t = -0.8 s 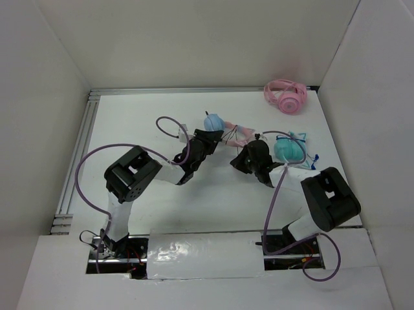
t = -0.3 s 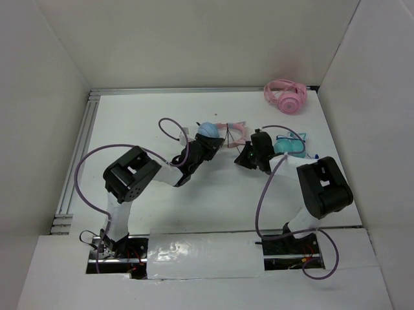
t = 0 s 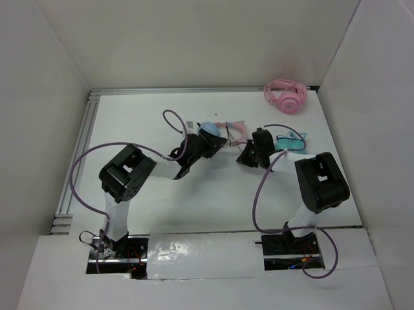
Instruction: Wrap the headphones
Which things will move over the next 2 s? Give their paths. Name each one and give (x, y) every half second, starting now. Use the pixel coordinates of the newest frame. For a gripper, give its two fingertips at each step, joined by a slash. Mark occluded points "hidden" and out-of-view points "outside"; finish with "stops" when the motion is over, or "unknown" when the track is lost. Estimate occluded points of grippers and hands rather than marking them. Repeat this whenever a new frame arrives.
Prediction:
pink and blue cat-ear headphones: (223, 134) (229, 140) stops
robot's left gripper: (222, 146)/(226, 140) (227, 165)/(238, 157) (225, 165)/(235, 159) (188, 155)/(202, 157) (136, 182)/(149, 182)
robot's right gripper: (237, 161)/(238, 161) (233, 161)/(236, 162) (235, 155)/(249, 159) (264, 143)/(283, 150) (290, 148)/(309, 159)

